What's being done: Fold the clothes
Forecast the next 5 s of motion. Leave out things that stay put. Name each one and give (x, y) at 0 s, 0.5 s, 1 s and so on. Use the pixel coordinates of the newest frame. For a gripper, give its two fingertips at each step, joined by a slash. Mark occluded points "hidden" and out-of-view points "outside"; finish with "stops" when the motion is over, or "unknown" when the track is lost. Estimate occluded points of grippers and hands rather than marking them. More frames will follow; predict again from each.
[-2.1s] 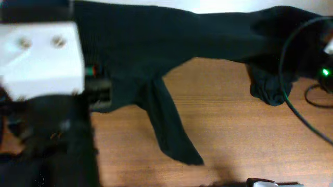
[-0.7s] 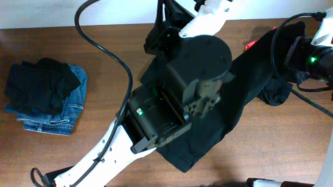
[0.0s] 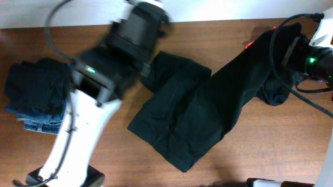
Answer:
black pants: (208, 101) (203, 103) (200, 105) (200, 105) (200, 105) (202, 92) (203, 79) (203, 79) (202, 79) (201, 79) (194, 78)
robot's left gripper: (127, 26)/(137, 28) (116, 35)/(124, 36) (125, 40)/(134, 42) (105, 38)/(118, 40) (97, 38)/(112, 40) (97, 37)/(112, 38) (98, 39)/(119, 41) (120, 58)/(141, 59) (129, 71)/(147, 66) (139, 64)/(150, 58) (147, 62)/(147, 62)
robot's right gripper: (289, 51)/(289, 51) (276, 57)/(278, 57) (280, 62)/(295, 69) (206, 70)/(213, 68) (171, 87)/(171, 87) (184, 62)/(185, 62) (200, 55)/(206, 57) (208, 53)/(218, 54) (215, 63)/(226, 63) stops

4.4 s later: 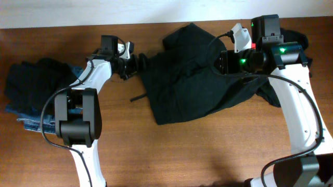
black pants: (202, 79) (196, 78) (189, 77) (183, 76) (177, 81) (171, 86) (167, 89) (165, 89) (164, 88) (163, 87) (163, 86)
robot's left gripper: (137, 68)/(151, 62) (147, 62)/(147, 61) (133, 51)/(133, 51) (132, 54)/(132, 54) (116, 71)/(116, 71) (102, 78)/(102, 78) (100, 77)/(100, 77) (99, 76)/(99, 76) (98, 73)/(98, 73) stops
robot's right gripper: (215, 64)/(226, 63) (215, 64)/(225, 63) (219, 62)/(230, 61) (206, 51)/(222, 52) (194, 48)/(204, 48) (183, 60)/(199, 61) (177, 51)/(190, 58) (177, 45)/(180, 47) (205, 33)/(207, 35) (173, 49)/(185, 56) (171, 41)/(180, 51)

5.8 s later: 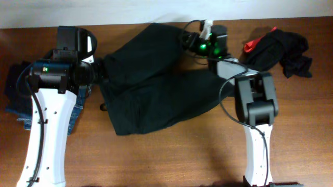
black pants: (164, 82) (177, 75) (182, 76) (181, 79) (179, 81) (178, 78) (179, 76) (175, 81) (172, 86) (176, 86) (176, 86)
robot's left gripper: (98, 72)/(98, 72) (106, 63)/(106, 63) (110, 69)/(111, 69) (115, 70)/(115, 69) (108, 70)/(108, 70) (109, 70)/(109, 70) (113, 69)/(113, 68) (108, 71)/(108, 71) (86, 78)/(91, 77) (88, 85)/(103, 80) (115, 113)/(127, 111)
robot's right gripper: (181, 35)/(181, 35) (212, 33)/(212, 33) (217, 41)/(217, 41) (236, 28)/(236, 28) (211, 39)/(211, 39) (214, 30)/(214, 30) (217, 14)/(219, 13) (208, 40)/(213, 37) (195, 61)/(210, 54) (221, 71)/(237, 72) (216, 78)/(230, 79)

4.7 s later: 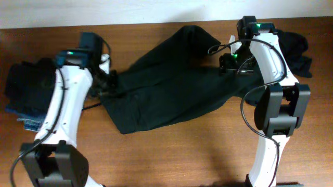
black pants: (176, 86) (177, 86) (178, 95) (174, 102) (172, 102) (172, 101) (180, 102) (181, 102) (182, 99) (183, 87) (182, 85)
robot's left gripper: (105, 93)/(118, 90) (118, 118)/(131, 116) (127, 134)/(127, 134) (116, 151)/(116, 151) (113, 148)/(113, 148) (112, 149)/(112, 149) (111, 144)/(114, 143) (112, 103)/(117, 102) (123, 95)/(123, 95) (126, 60)/(127, 60) (110, 62)/(115, 61)
robot's right gripper: (220, 75)/(236, 76) (215, 75)/(229, 76) (221, 59)/(239, 59) (220, 57)/(241, 57) (197, 43)/(198, 43) (213, 67)/(213, 67) (235, 66)/(238, 66) (226, 43)/(237, 44) (221, 51)/(232, 52) (221, 51)/(232, 52) (228, 66)/(249, 69)

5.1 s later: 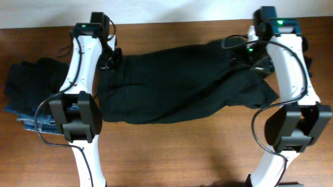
black pants: (182, 85) (183, 84) (181, 84) (178, 85) (175, 86) (173, 86) (172, 86) (172, 86) (172, 86) (171, 85) (170, 84)
robot's left gripper: (113, 69)/(118, 68) (128, 91)/(133, 91) (126, 94)/(130, 93) (115, 95)/(119, 94) (113, 95)/(117, 94) (112, 95)/(117, 94) (103, 94)/(110, 93) (83, 65)/(95, 63) (95, 97)/(106, 95) (110, 128)/(123, 125) (108, 129)/(127, 120)
robot's right gripper: (233, 67)/(256, 72) (254, 82)/(274, 93) (254, 97)/(254, 98) (264, 93)/(274, 100) (249, 95)/(260, 102) (260, 96)/(260, 96) (256, 86)/(264, 92) (258, 77)/(270, 83) (248, 88)/(270, 99) (235, 102)/(256, 113) (235, 96)/(254, 108)

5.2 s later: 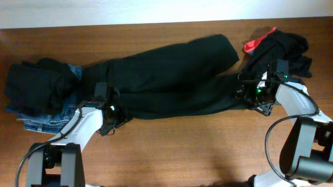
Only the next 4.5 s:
black pants: (169, 84) (169, 84) (169, 84) (169, 83) (166, 89) (167, 94) (173, 98) (173, 95) (163, 96) (158, 101)
dark garment with red waistband: (275, 60) (275, 60) (275, 60) (275, 60) (275, 62) (276, 65) (276, 68) (274, 71) (271, 72) (271, 74)
robot's left gripper: (108, 127)/(126, 116) (105, 118)/(124, 107) (106, 125)/(125, 113) (115, 117)/(115, 117) (115, 126)/(115, 126) (110, 130)/(111, 130) (106, 137)/(106, 137) (105, 130)/(105, 130) (78, 137)/(78, 137) (70, 132)/(70, 132)
robot's right gripper: (235, 96)/(254, 108) (235, 96)/(254, 108) (235, 95)/(254, 108) (235, 98)/(252, 112) (239, 104)/(240, 105) (260, 112)/(261, 113) (266, 105)/(267, 105) (254, 89)/(258, 91) (261, 80)/(283, 90) (257, 90)/(279, 100)

